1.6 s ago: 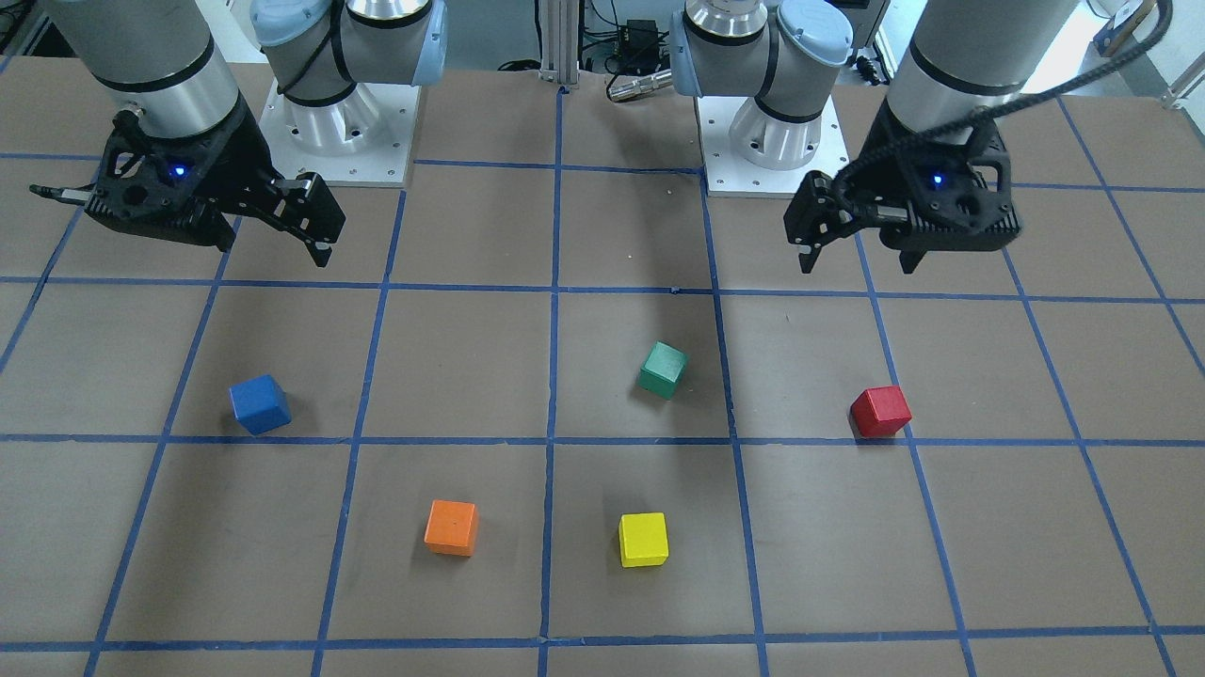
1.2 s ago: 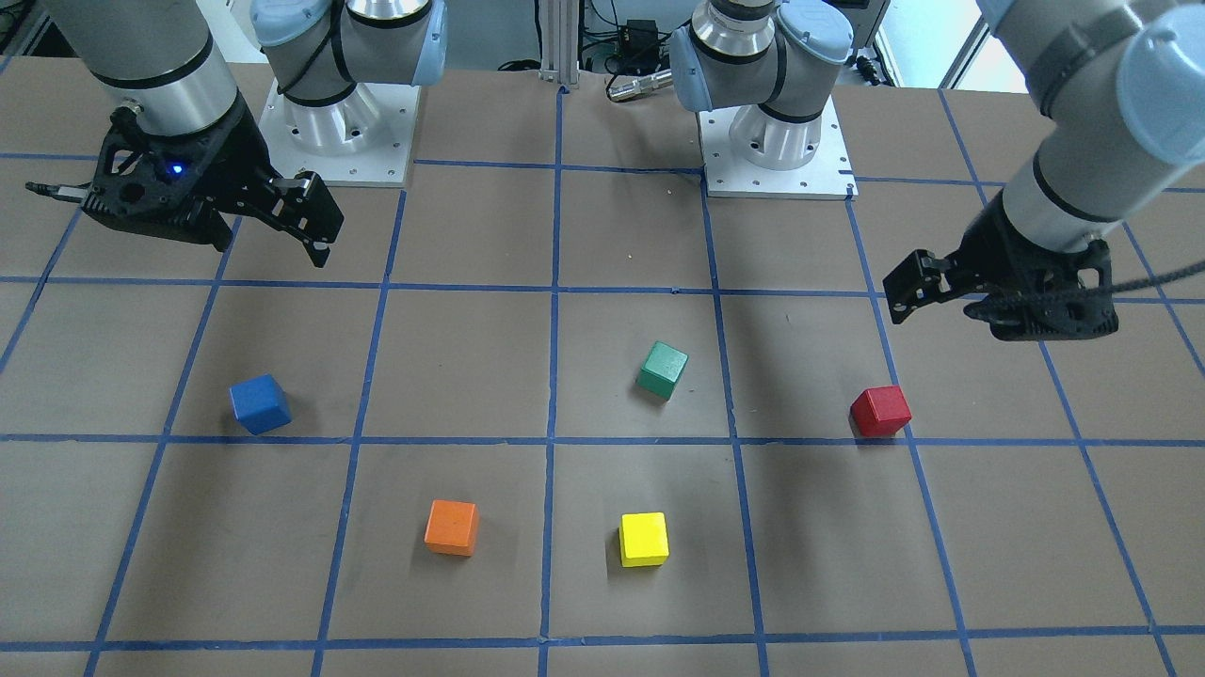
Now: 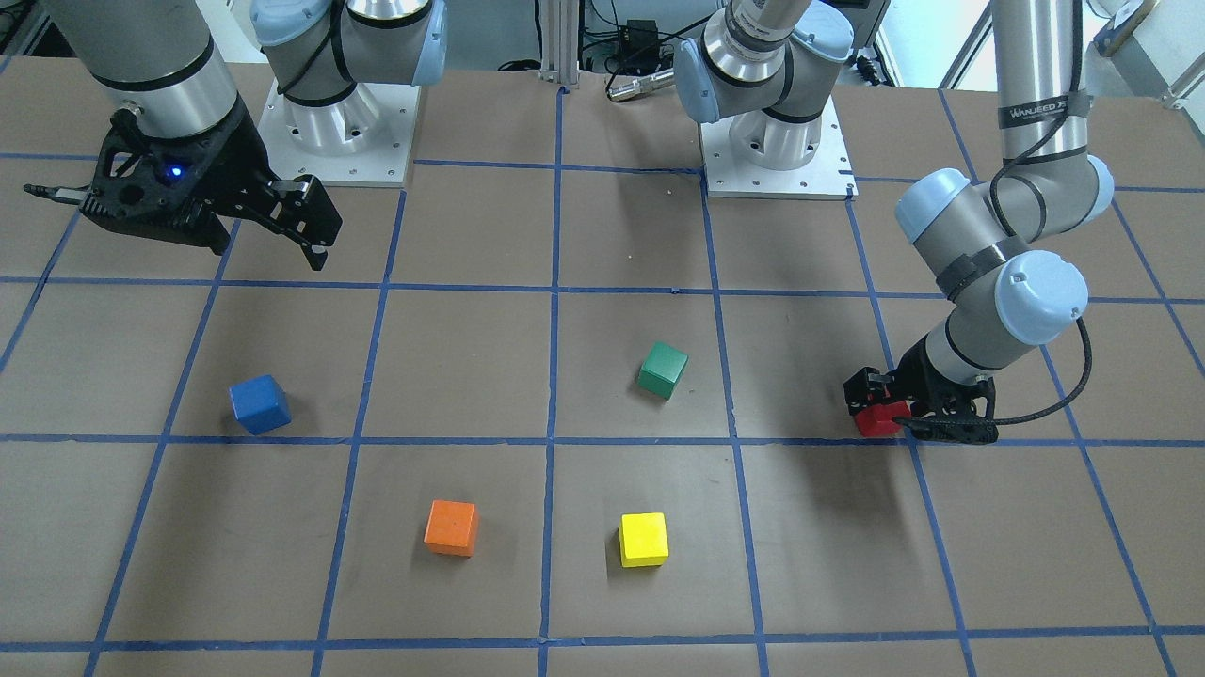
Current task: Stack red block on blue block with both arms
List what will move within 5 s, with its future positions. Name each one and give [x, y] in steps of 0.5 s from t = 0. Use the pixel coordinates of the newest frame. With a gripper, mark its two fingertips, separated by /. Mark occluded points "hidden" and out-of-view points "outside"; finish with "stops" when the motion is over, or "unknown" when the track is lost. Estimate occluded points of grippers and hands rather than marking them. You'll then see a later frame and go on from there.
red block: [879, 412] [866, 412] [764, 411] [662, 410] [574, 414] [533, 427] stops
robot's left gripper: [912, 413]/[851, 409] [902, 416]/[864, 414] [861, 421]/[820, 415] [706, 418]/[663, 416] [594, 416]/[552, 415] [554, 430]/[514, 428] [567, 441]/[510, 437] [638, 443]/[563, 438] [794, 378]/[712, 372] [866, 294]/[776, 289] [887, 267]/[794, 264]
robot's right gripper: [318, 264]/[229, 249] [318, 264]/[229, 250] [316, 265]/[231, 251] [316, 265]/[232, 252] [318, 267]/[229, 253] [317, 270]/[228, 256] [309, 280]/[219, 265] [310, 281]/[221, 267] [331, 301]/[245, 289] [395, 366]/[311, 361] [482, 384]/[403, 386]

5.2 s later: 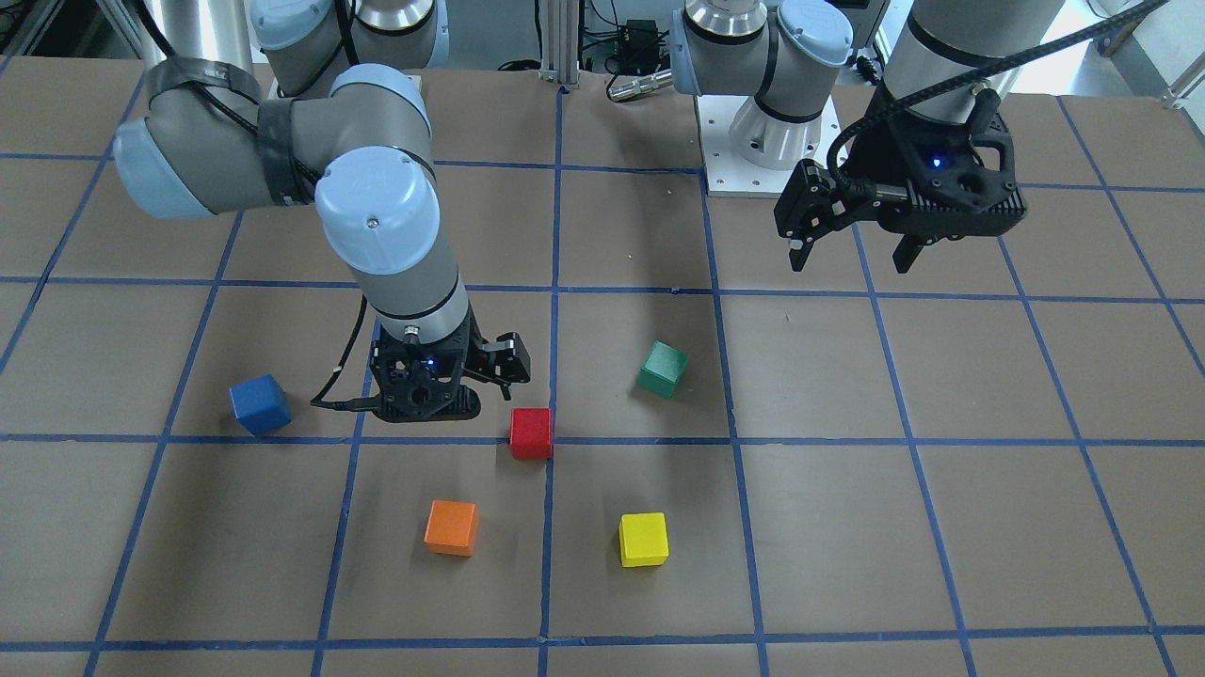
red block: [531, 433] [531, 433] [531, 433] [529, 436] [528, 439] [475, 432] [397, 419] [319, 407] [282, 401] [255, 397] [228, 393]
robot's right gripper: [503, 392]/[426, 396] [547, 420]/[473, 424] [565, 427]/[494, 430] [563, 431]/[494, 433] [557, 434]/[500, 434] [538, 434]/[497, 433] [452, 422]/[406, 417] [350, 407]/[304, 400] [274, 390]/[229, 391] [249, 385]/[204, 394] [250, 386]/[205, 397]

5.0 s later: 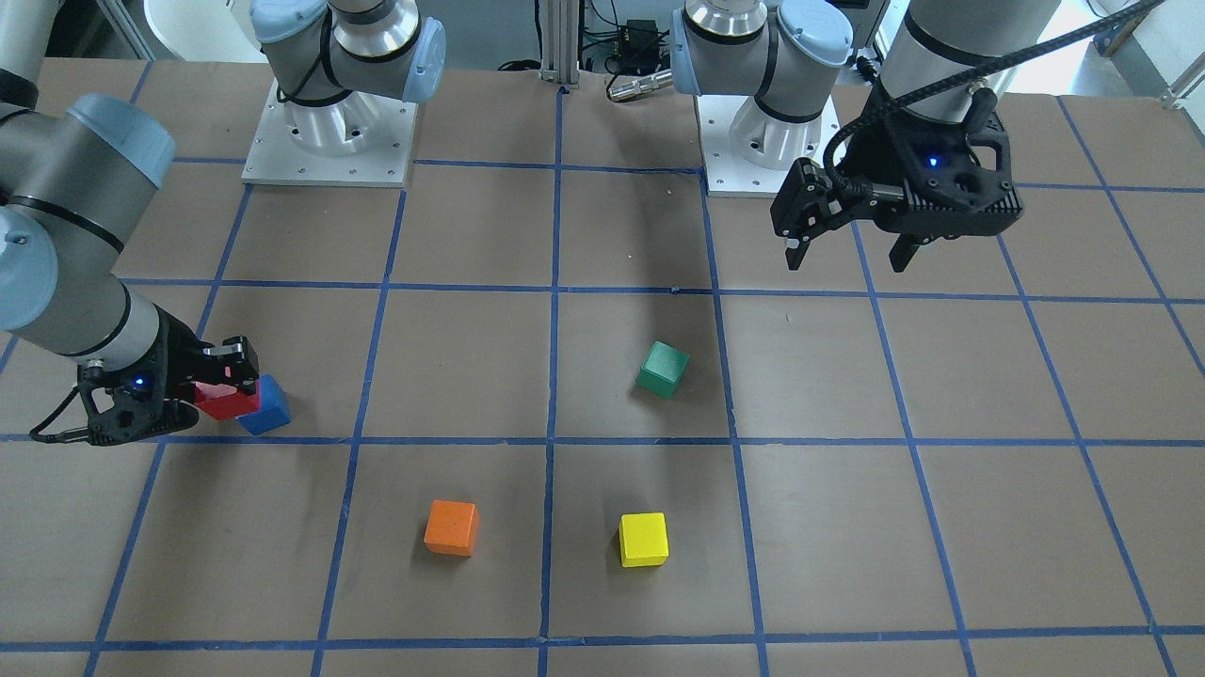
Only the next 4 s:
robot's right gripper: [250, 387]/[206, 397] [259, 391]/[215, 401] [260, 393]/[216, 402] [267, 390]/[206, 403] [262, 386]/[185, 398] [231, 342]/[147, 339] [230, 279]/[140, 265] [280, 259]/[187, 245] [302, 248]/[212, 238]

